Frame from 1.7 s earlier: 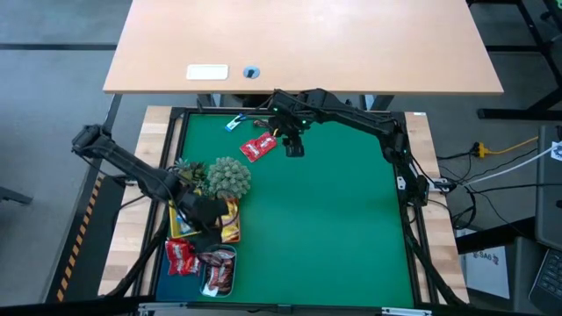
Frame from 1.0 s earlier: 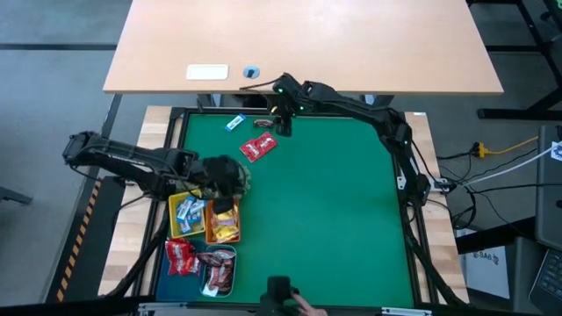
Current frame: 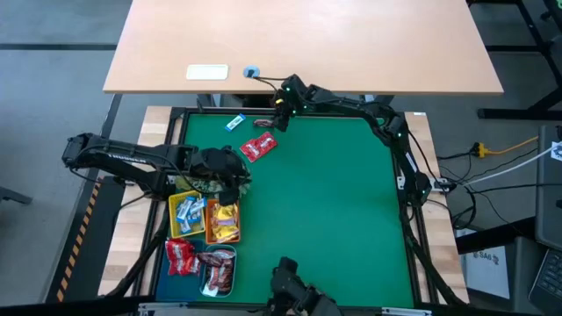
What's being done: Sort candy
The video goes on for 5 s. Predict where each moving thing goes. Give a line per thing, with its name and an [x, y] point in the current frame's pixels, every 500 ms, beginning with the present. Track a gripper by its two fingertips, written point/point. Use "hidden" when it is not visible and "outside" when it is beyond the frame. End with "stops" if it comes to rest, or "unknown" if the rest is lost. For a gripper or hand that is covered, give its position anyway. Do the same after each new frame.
robot's left gripper: [251, 176]/[252, 181] [246, 122]/[249, 126] [226, 110]/[229, 111] [228, 115]/[234, 118] [229, 116]/[236, 119] [230, 117]/[235, 122] [230, 122]/[235, 127] stops
robot's right gripper: [270, 119]/[274, 112] [268, 121]/[271, 114] [258, 131]/[260, 123] [242, 154]/[242, 145] [238, 165]/[238, 155] [248, 160]/[248, 149] stops

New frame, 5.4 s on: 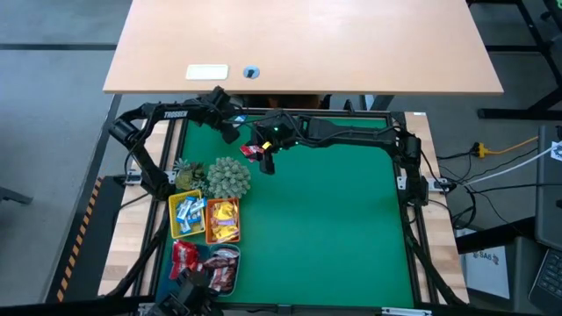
dark blue tray of red candies: [182, 273] [183, 273] [183, 273] [183, 273] [184, 273] [187, 274] [191, 276] stops
teal tub of brown candies: [222, 270] [223, 270] [223, 270] [224, 270] [225, 270] [228, 269] [235, 272] [237, 272] stops
robot's left gripper: [230, 127]/[232, 129] [233, 127]/[233, 127] [232, 127]/[232, 127] [234, 123]/[238, 126] [234, 122]/[241, 128] [235, 124]/[242, 129] [234, 128]/[241, 134] [235, 126]/[241, 130] [236, 126]/[239, 130] [236, 127]/[240, 130] [241, 123]/[244, 126]

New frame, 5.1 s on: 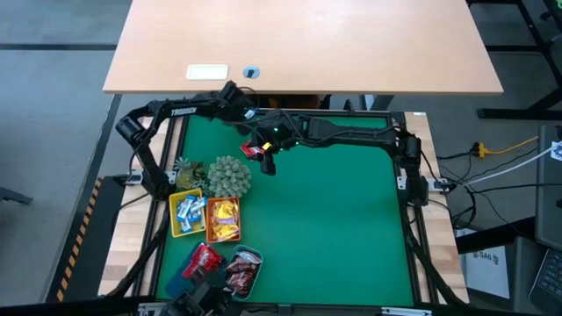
blue and white candy bar: [247, 117] [247, 118] hidden [238, 163] [249, 152] [222, 155] [185, 208] [185, 213] stops
robot's left gripper: [243, 121]/[247, 124] [240, 121]/[244, 125] [219, 151]/[222, 156] [224, 164]/[225, 169] [233, 152]/[234, 158] [209, 161]/[212, 166] [173, 201]/[178, 204] [166, 204]/[173, 209] [184, 197]/[190, 202] [219, 191]/[222, 197] [223, 186]/[226, 193]
robot's right gripper: [246, 158]/[247, 147] [256, 154]/[256, 143] [271, 152]/[272, 141] [274, 153]/[275, 142] [280, 157]/[281, 146] [285, 155]/[285, 144] [282, 153]/[283, 142] [282, 153]/[282, 142] [269, 146]/[269, 135] [264, 138]/[267, 129] [248, 145]/[252, 136]

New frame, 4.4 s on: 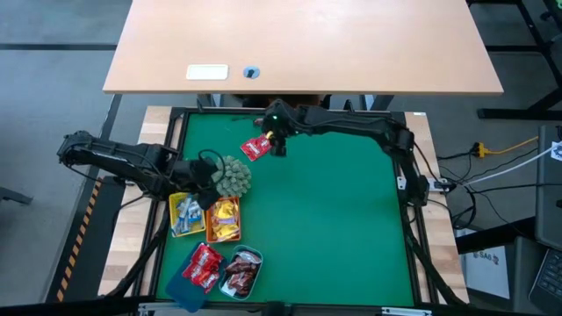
red KitKat candy: [251, 150] [251, 150] [251, 150] [252, 150] [252, 150] [256, 152] [261, 154] [265, 155] [266, 155] [263, 162] [243, 190]
robot's left gripper: [215, 192]/[219, 197] [223, 186]/[226, 193] [223, 186]/[226, 192] [223, 185]/[226, 192] [224, 185]/[226, 192] [224, 185]/[226, 192] [224, 185]/[227, 192] [224, 185]/[227, 192] [224, 185]/[227, 192] [220, 177]/[223, 184] [214, 157]/[217, 165]
robot's right gripper: [267, 139]/[268, 129] [251, 144]/[254, 136] [247, 149]/[251, 141] [251, 152]/[255, 143] [252, 153]/[255, 144] [259, 158]/[260, 148] [268, 164]/[269, 155] [270, 164]/[270, 157] [270, 160]/[270, 159] [268, 162]/[268, 161] [243, 200]/[243, 199]

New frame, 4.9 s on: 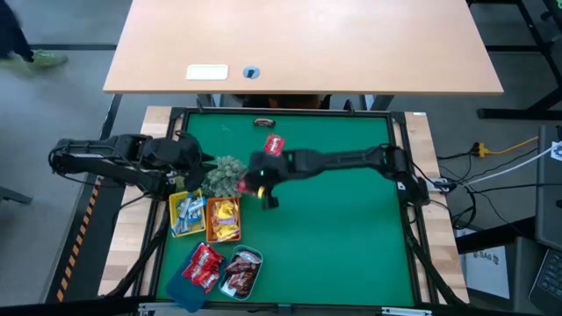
red KitKat candy: [246, 183] [233, 215] [221, 246] [208, 277] stops
robot's left gripper: [215, 160]/[217, 167] [214, 156]/[217, 163] [214, 156]/[217, 163] [214, 156]/[217, 163] [214, 156]/[217, 163] [214, 156]/[217, 163] [214, 156]/[217, 163] [214, 156]/[217, 163] [214, 152]/[218, 160] [237, 132]/[241, 139] [251, 116]/[255, 122]
robot's right gripper: [249, 188]/[249, 187] [231, 254]/[231, 253] [213, 269]/[213, 268] [212, 271]/[211, 270] [212, 271]/[211, 269] [212, 262]/[209, 250] [246, 207]/[244, 196] [265, 139]/[266, 129] [274, 126]/[276, 118] [267, 131]/[269, 123] [272, 132]/[273, 122]

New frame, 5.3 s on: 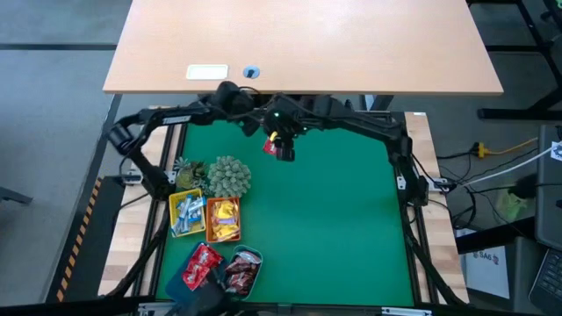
robot's left gripper: [258, 112]/[262, 118] [259, 114]/[263, 119] [255, 117]/[259, 123] [255, 118]/[259, 124] [261, 121]/[264, 127] [269, 119]/[272, 125] [259, 118]/[263, 123] [257, 120]/[259, 124] [259, 123]/[259, 123] [263, 122]/[263, 122] [262, 128]/[262, 128]
robot's right gripper: [273, 142]/[273, 132] [281, 156]/[281, 145] [281, 157]/[281, 146] [281, 157]/[281, 146] [281, 157]/[281, 146] [282, 157]/[282, 147] [283, 158]/[282, 147] [282, 158]/[282, 147] [284, 157]/[284, 146] [293, 151]/[293, 141] [296, 141]/[297, 131]

